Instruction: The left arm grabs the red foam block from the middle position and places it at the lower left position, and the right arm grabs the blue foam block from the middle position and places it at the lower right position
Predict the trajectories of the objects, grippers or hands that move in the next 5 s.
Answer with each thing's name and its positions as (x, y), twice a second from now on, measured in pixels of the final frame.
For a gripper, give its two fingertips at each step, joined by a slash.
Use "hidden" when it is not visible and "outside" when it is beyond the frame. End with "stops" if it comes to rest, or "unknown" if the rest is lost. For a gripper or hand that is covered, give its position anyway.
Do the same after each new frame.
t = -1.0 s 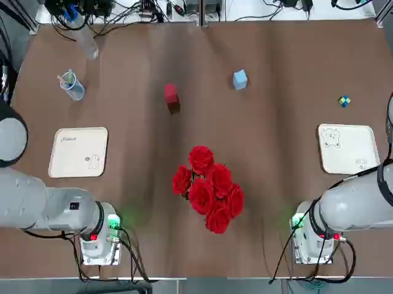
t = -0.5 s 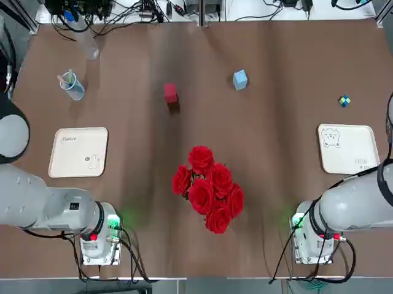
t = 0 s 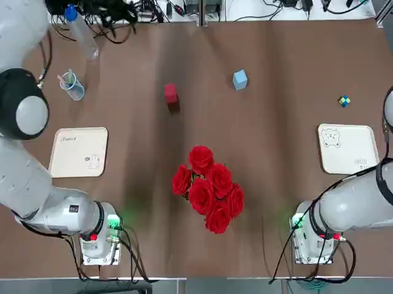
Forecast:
red foam block: (171, 93) (171, 93) (171, 93) (171, 93) (169, 93) (168, 93) (160, 90) (128, 84) (96, 108) (81, 127) (79, 141)
blue foam block: (240, 80) (240, 80) (240, 80) (240, 80) (241, 80) (241, 80) (244, 76) (265, 52) (311, 22) (344, 30) (367, 63)
left gripper: (112, 34)/(135, 31) (154, 73)/(173, 70) (159, 82)/(177, 78) (157, 90)/(175, 86) (158, 90)/(174, 87) (159, 91)/(174, 89) (153, 89)/(167, 87) (120, 83)/(136, 80) (88, 106)/(104, 104) (72, 123)/(89, 121) (68, 136)/(86, 133)
right gripper: (325, 11)/(348, 7) (282, 37)/(302, 31) (245, 53)/(263, 50) (235, 71)/(251, 68) (235, 74)/(250, 71) (235, 78)/(249, 75) (237, 75)/(252, 73) (257, 50)/(273, 46) (302, 19)/(321, 15) (335, 27)/(354, 23) (360, 60)/(378, 56)

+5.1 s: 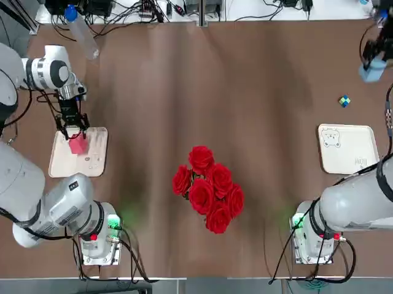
blue foam block: (372, 70) (372, 101) (370, 125) (366, 137) (366, 145) stops
left gripper: (67, 138)/(85, 136) (67, 101)/(87, 98) (65, 52)/(87, 48) (60, 23)/(87, 21) (63, 18)/(90, 16) stops
right gripper: (365, 66)/(383, 62) (365, 98)/(381, 97) (362, 121)/(377, 124) (361, 133)/(373, 137) (362, 140)/(372, 145) (361, 129)/(374, 131) (364, 80)/(378, 72) (333, 29)/(355, 20) outside outside outside

